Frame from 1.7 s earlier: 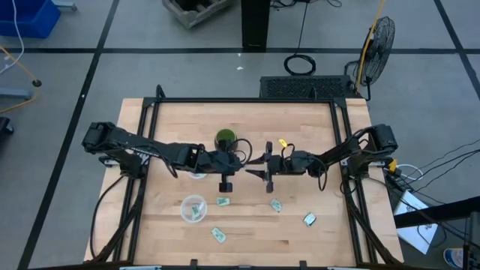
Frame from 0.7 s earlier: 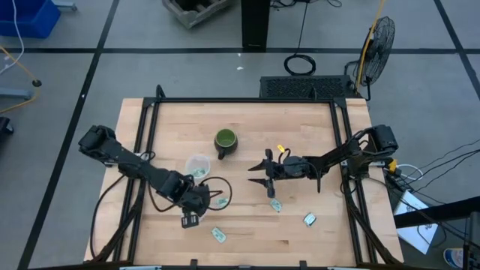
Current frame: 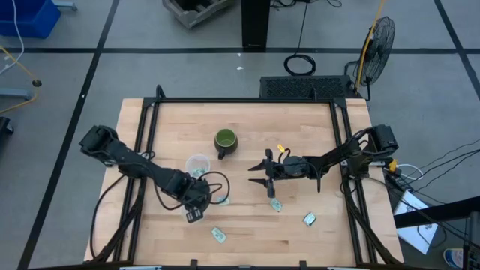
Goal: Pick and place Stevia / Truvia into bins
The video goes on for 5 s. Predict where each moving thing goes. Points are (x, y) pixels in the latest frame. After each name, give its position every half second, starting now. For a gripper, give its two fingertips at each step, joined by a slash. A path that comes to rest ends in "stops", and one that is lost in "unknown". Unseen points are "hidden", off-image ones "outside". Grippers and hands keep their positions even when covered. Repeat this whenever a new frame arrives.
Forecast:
green sweetener packet: (309, 219) (309, 219) (309, 219) (309, 219) (309, 219) (309, 219) (309, 219) (293, 194) (272, 163) (258, 154) (254, 152)
robot's left gripper: (195, 201)/(195, 203) (192, 204)/(193, 207) (203, 208)/(204, 212) (222, 175)/(222, 179) (228, 163)/(229, 167) (231, 160)/(231, 164) (231, 160)/(231, 164) (231, 159)/(232, 164) (237, 156)/(238, 160) (250, 151)/(251, 155) (254, 152)/(255, 156)
robot's right gripper: (248, 179)/(248, 171) (251, 185)/(250, 177) (263, 190)/(261, 181) (293, 209)/(292, 201) (315, 218)/(318, 213) (313, 219)/(317, 213) (312, 217)/(313, 215) (301, 215)/(301, 215) (278, 158)/(278, 158) (260, 150)/(260, 150) (256, 149)/(256, 149)

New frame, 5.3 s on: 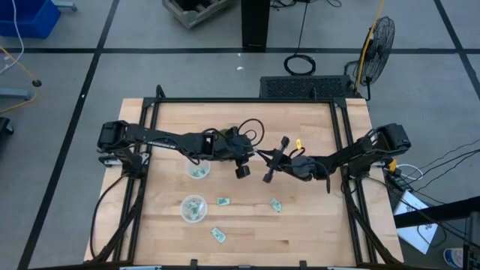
green sweetener packet: (253, 152) (253, 153) (251, 155) (251, 154) hidden hidden hidden hidden hidden hidden (199, 172)
robot's left gripper: (253, 150)/(254, 154) (251, 151)/(252, 155) (250, 151)/(252, 155) (251, 153)/(251, 153) (242, 155)/(243, 155) (198, 158)/(198, 158) (191, 161)/(191, 161) (199, 163)/(200, 164) (199, 161)/(202, 165) (208, 168)/(210, 172) (219, 179)/(221, 184)
robot's right gripper: (256, 151)/(256, 151) (257, 151)/(257, 151) (255, 154)/(255, 154) (255, 154)/(255, 154) (254, 158)/(256, 153) (256, 162)/(259, 155) (256, 162)/(259, 155) (256, 163)/(259, 156) (255, 174)/(256, 165) (257, 196)/(256, 187) (258, 197)/(258, 188)

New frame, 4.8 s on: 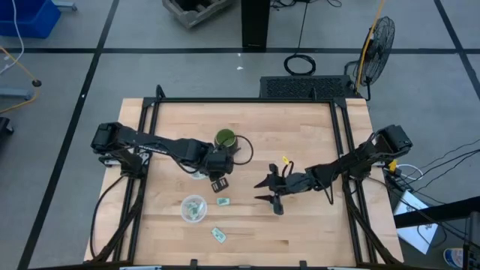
green sweetener packet: (223, 201) (223, 201) (223, 201) (223, 201) (223, 201) (223, 201) (221, 201) (218, 200) (208, 169) (208, 168) hidden
robot's left gripper: (218, 169)/(220, 173) (217, 192)/(219, 196) (216, 192)/(219, 196) (217, 197)/(219, 200) (216, 200)/(218, 203) (216, 201)/(219, 203) (217, 203)/(217, 203) (214, 196)/(214, 196) (201, 165)/(201, 165) (199, 163)/(199, 163) (203, 160)/(204, 163)

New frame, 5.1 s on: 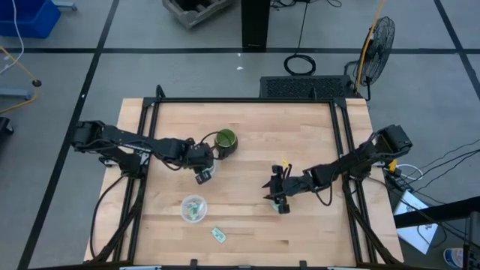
green sweetener packet: (276, 205) (276, 205) (276, 205) (275, 205) (271, 204) (268, 198) (263, 188) (257, 176) (253, 167) stops
robot's left gripper: (204, 160)/(206, 164) (214, 159)/(216, 163) (224, 157)/(225, 162) (224, 156)/(225, 160) (224, 156)/(225, 160) (224, 155)/(226, 160) (233, 154)/(234, 158) (243, 154)/(244, 159) (251, 161)/(252, 166) stops
robot's right gripper: (263, 197)/(262, 188) (277, 210)/(276, 202) (276, 204)/(276, 195) (274, 206)/(274, 198) (273, 206)/(272, 201) (268, 201)/(268, 201) (257, 179)/(257, 179) (253, 168)/(253, 167) stops

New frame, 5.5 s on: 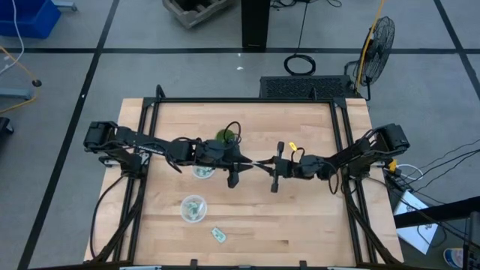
green sweetener packet: (252, 163) (253, 163) (253, 164) (250, 166) (242, 169) (228, 168) (214, 167) (205, 167) stops
robot's left gripper: (252, 162)/(253, 166) (254, 161)/(254, 166) (254, 163)/(254, 163) (254, 164)/(254, 164) (236, 176)/(236, 177) (204, 198)/(204, 198) (189, 198)/(189, 199) (199, 195)/(199, 198) (218, 208)/(217, 212) (223, 223)/(221, 226) (224, 234)/(222, 237)
robot's right gripper: (254, 163)/(254, 163) (254, 165)/(254, 165) (254, 165)/(254, 164) (253, 167)/(254, 163) (257, 175)/(258, 168) (257, 175)/(258, 168) (257, 175)/(258, 168) (257, 175)/(258, 168) (256, 188)/(255, 181) stops

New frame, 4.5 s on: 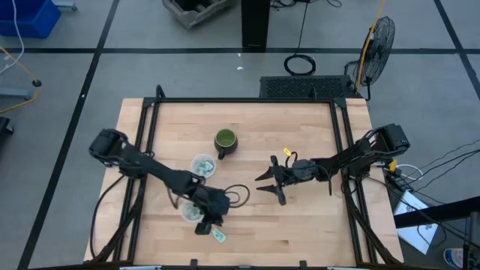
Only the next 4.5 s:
green sweetener packet: (218, 235) (219, 235) (218, 236) (217, 237) (216, 237) (217, 231) (226, 222) (229, 217) (227, 215) hidden
robot's left gripper: (223, 223)/(221, 226) (224, 234)/(222, 237) (221, 230)/(220, 233) (217, 232)/(216, 235) (215, 233)/(214, 236) (219, 228)/(218, 231) (228, 214)/(226, 220) (232, 206)/(230, 213) (229, 205)/(227, 211) (228, 203)/(228, 204)

